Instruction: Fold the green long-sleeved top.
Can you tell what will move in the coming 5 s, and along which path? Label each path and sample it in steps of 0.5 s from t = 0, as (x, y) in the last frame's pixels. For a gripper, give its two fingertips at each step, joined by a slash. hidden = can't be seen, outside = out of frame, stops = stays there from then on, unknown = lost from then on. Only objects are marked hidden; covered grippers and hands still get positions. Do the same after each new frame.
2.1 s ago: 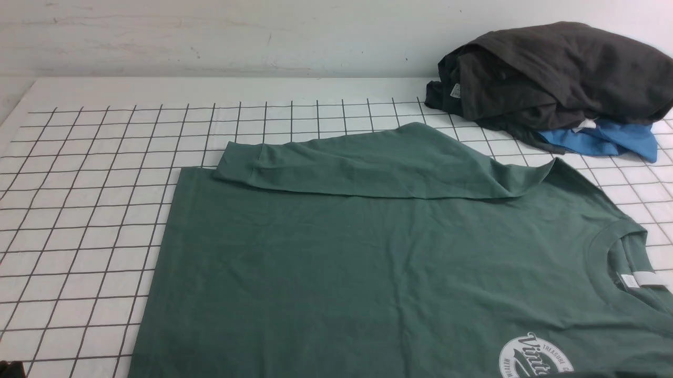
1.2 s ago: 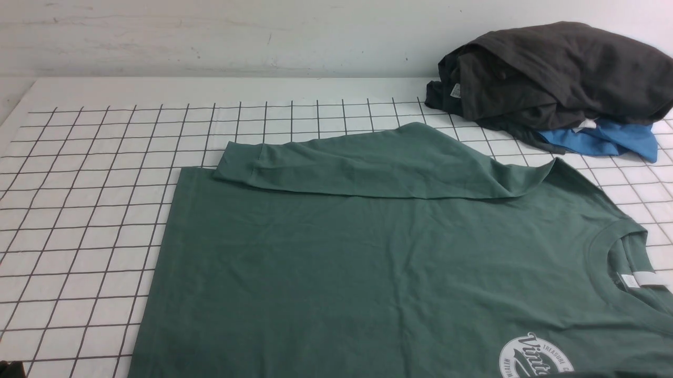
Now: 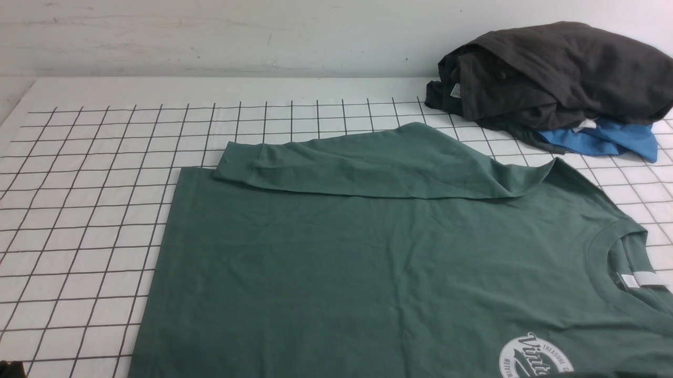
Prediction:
robot's left gripper: (14, 376)/(18, 377) (20, 377)/(23, 377) (67, 346)/(67, 344) (78, 333)/(79, 333) outside outside outside outside (193, 317)/(194, 318) (173, 235)/(173, 235) (171, 252)/(185, 260)
robot's right gripper: outside outside outside outside (653, 297)/(653, 297) (585, 357)/(585, 357) (582, 350)/(583, 350) (583, 352)/(583, 351) (593, 356)/(593, 356) (613, 345)/(613, 345) (580, 237)/(580, 237)

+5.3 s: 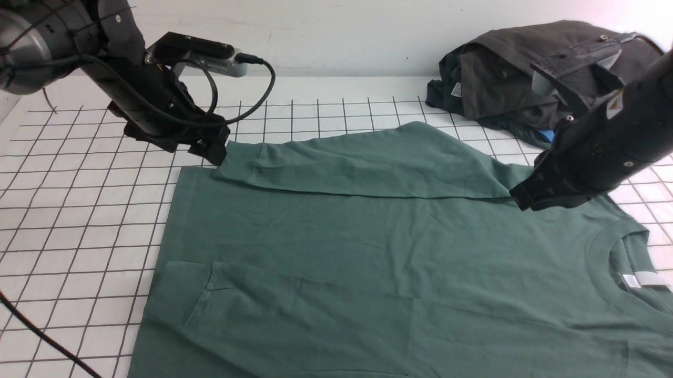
green long-sleeved top: (405, 280) (405, 280) (405, 280) (403, 282) (402, 292) stops
robot's left gripper: (180, 149)/(220, 160) (218, 161)/(250, 165) (242, 155)/(244, 156) (196, 137)/(198, 138) (157, 306)/(160, 306) (156, 345)/(160, 346) (122, 353)/(165, 364) outside outside outside outside
robot's right gripper: (534, 201)/(534, 201) (527, 207)/(527, 207) (528, 208)/(528, 208) (533, 221)/(533, 221) (517, 228)/(517, 228) (487, 296)/(487, 296) (561, 358)/(561, 358) outside stops

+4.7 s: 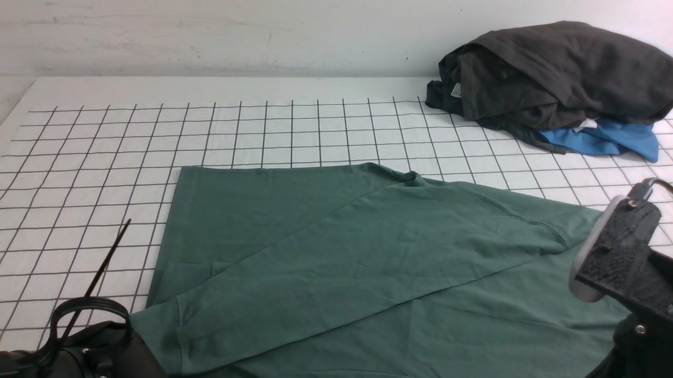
green long-sleeved top: (402, 294) (402, 294) (402, 294) (402, 294) (402, 292) (396, 267) (390, 234) (391, 223) stops
robot's left gripper: outside outside outside outside outside (137, 287)/(137, 288) (185, 173)/(185, 174) (203, 168)/(204, 169) (190, 155)/(202, 167) (157, 136)/(177, 148) (173, 162)/(176, 164)
robot's right gripper: outside outside outside outside outside (551, 261)/(552, 259) (516, 183)/(517, 181) (491, 179)/(492, 177) (480, 153)/(492, 141) (451, 150)/(461, 143) (392, 184)/(392, 184)

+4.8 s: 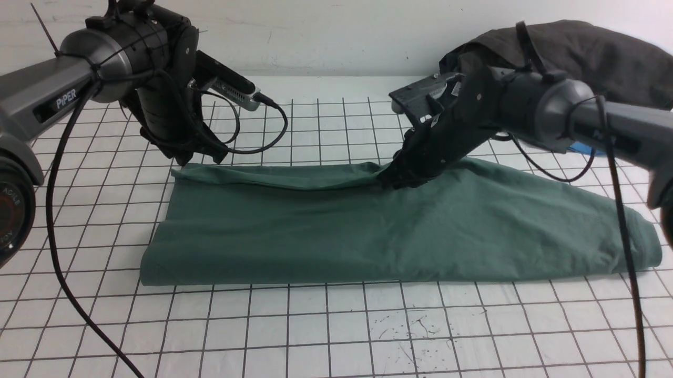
green long-sleeved top: (391, 222) (391, 220) (391, 220) (391, 220) (392, 220) (396, 220) (427, 210) (399, 206) (366, 220) (354, 225) (354, 225)
robot's left gripper: (176, 153)/(185, 159) (172, 162)/(174, 163) (173, 151)/(175, 151) (189, 145)/(190, 145) (207, 150)/(208, 151) (207, 150)/(208, 151) (188, 131)/(189, 131) (89, 43)/(91, 44) (82, 35)/(84, 36) (88, 38)/(90, 39) (98, 41)/(100, 42)
robot's right gripper: (394, 184)/(395, 183) (403, 148)/(403, 148) (494, 83)/(494, 83) (627, 190)/(630, 190) (599, 238)/(644, 242) (613, 241)/(631, 242) outside (434, 73)/(436, 72) (286, 187)/(289, 186) (297, 151)/(328, 135) (302, 220)/(303, 219)

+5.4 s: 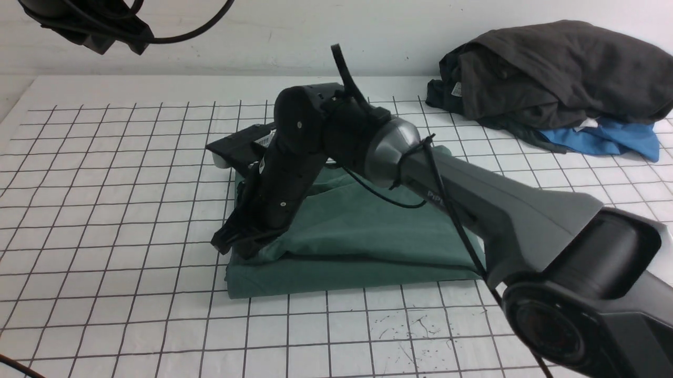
robot's left gripper: (97, 40)/(99, 41) outside outside outside outside outside outside outside outside outside outside
robot's right gripper: (240, 253)/(240, 253) (350, 71)/(350, 70) (501, 125)/(502, 125) (636, 213)/(636, 213) (660, 220)/(660, 220) (660, 223)/(660, 223) outside outside stops

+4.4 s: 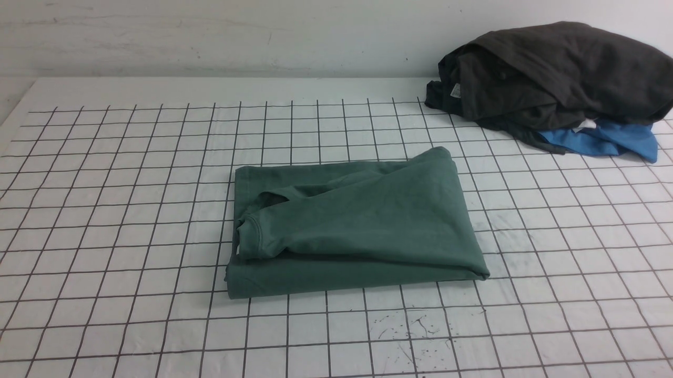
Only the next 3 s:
robot's left gripper: outside outside outside outside/(2, 377) stops

